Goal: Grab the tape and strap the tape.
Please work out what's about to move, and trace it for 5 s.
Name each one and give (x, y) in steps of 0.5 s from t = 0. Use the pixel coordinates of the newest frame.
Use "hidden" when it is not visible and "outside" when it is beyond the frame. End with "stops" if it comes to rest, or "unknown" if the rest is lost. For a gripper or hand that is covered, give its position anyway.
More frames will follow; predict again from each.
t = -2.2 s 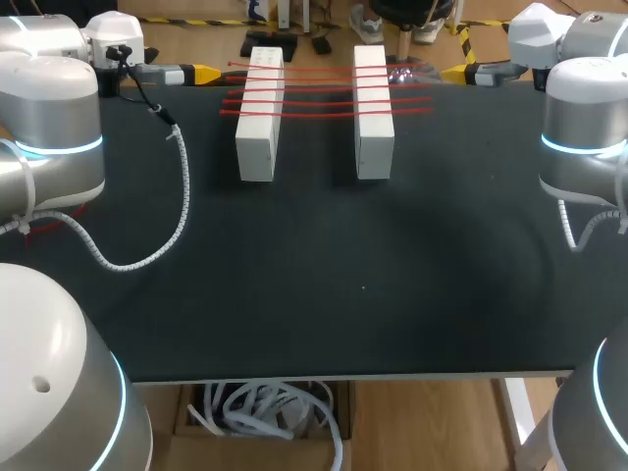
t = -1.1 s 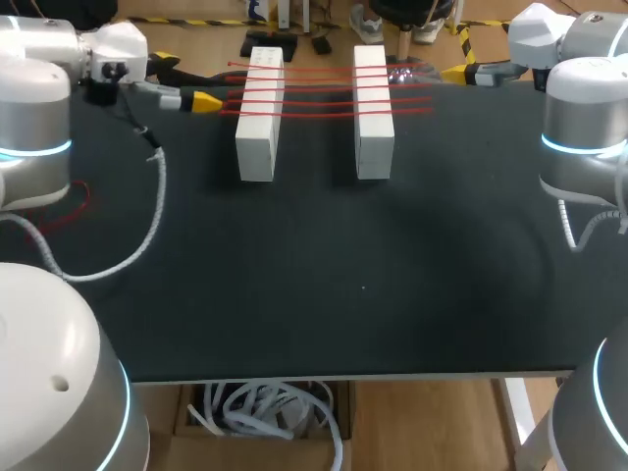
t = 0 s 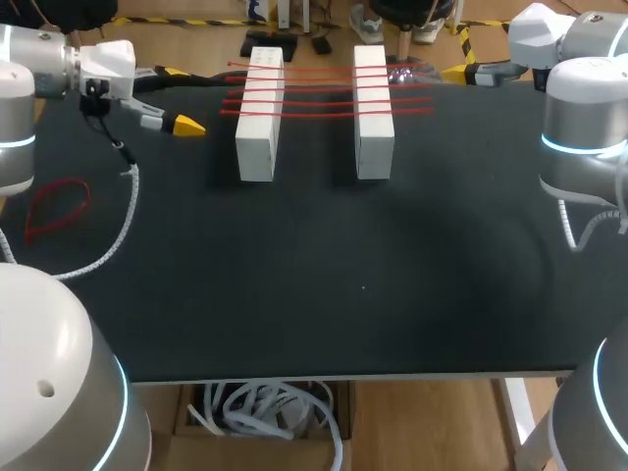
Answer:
red zip tie: (326, 115) (326, 115) (326, 115) (326, 115) (326, 115) (326, 114) (326, 110) (326, 113) (325, 105) (321, 89) (318, 83)
robot's left gripper: (195, 101) (206, 104) (211, 105) (213, 105) (215, 108) (216, 110) (216, 111) (219, 110) (214, 95) (206, 81) (200, 77)

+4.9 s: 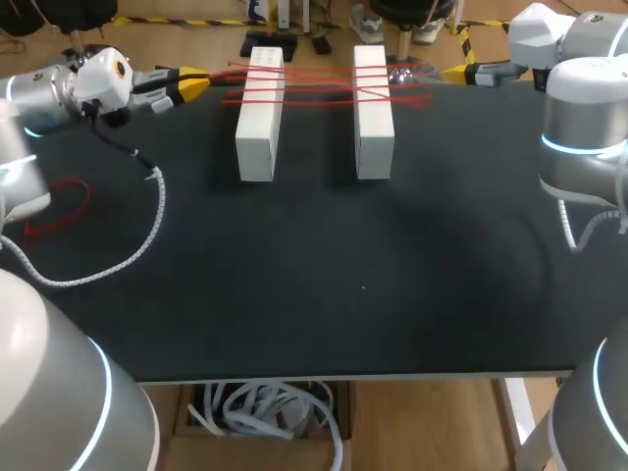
red zip tie: (318, 83) (316, 80) (322, 59) (329, 37) (334, 19) (337, 4) stops
robot's left gripper: (200, 78) (199, 75) (199, 73) (200, 54) (203, 25) (207, 10) stops
robot's right gripper: (476, 51) (476, 51) (476, 51) (476, 51) (476, 51) (476, 51) (476, 51) (477, 50) (474, 62) (464, 89) (450, 112)

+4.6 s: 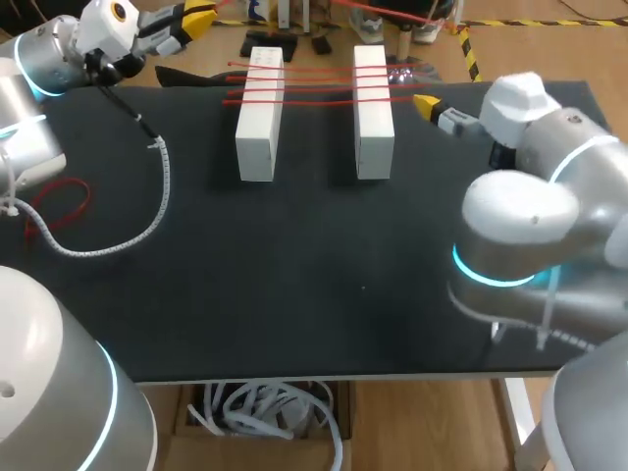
robot's right gripper: (463, 93) (448, 118) (432, 133) (434, 137) (436, 128) (436, 105) (452, 68) (455, 39) (447, 32) (449, 27) (446, 23)

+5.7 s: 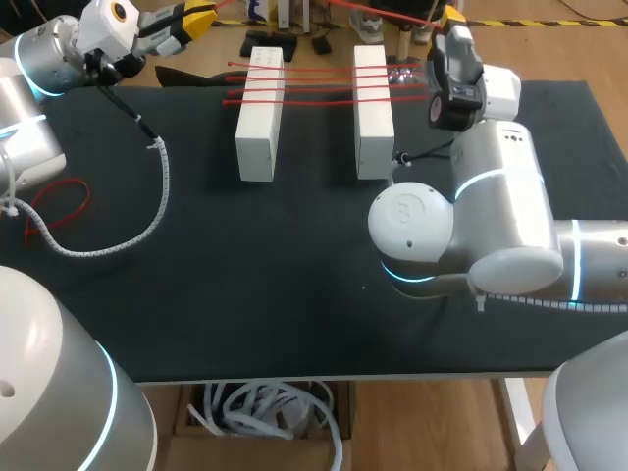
red zip tie: (338, 2) (338, 2) (339, 1) (339, 4) (339, 8) (340, 10) (343, 8) (346, 11) (348, 33) (352, 46) (355, 50)
robot's left gripper: (207, 10) (207, 10) (207, 10) (207, 10) (209, 20) (207, 13) (206, 9) (221, 11) outside outside outside

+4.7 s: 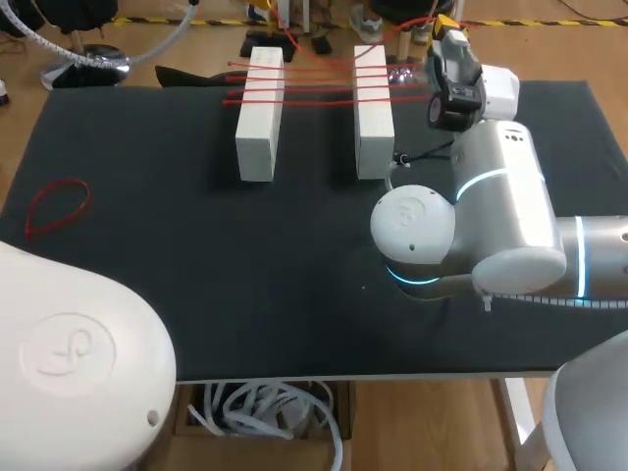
red zip tie: (353, 49) (356, 51) (359, 54) (360, 54) (363, 51) (365, 47) (366, 47) (370, 44) (371, 39) (373, 33) (373, 29)
robot's right gripper: (441, 26) (441, 26) (441, 26) (441, 27) (452, 16) outside (462, 2) outside outside outside outside

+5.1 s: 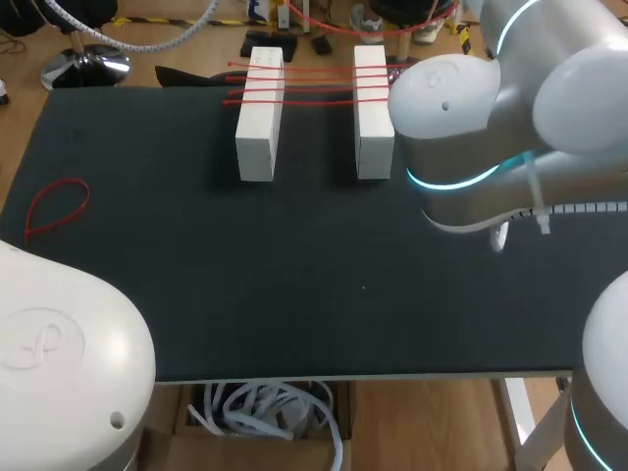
red zip tie: (373, 28) (367, 28) (362, 26) (355, 24) (350, 22) hidden hidden hidden (378, 6) stops

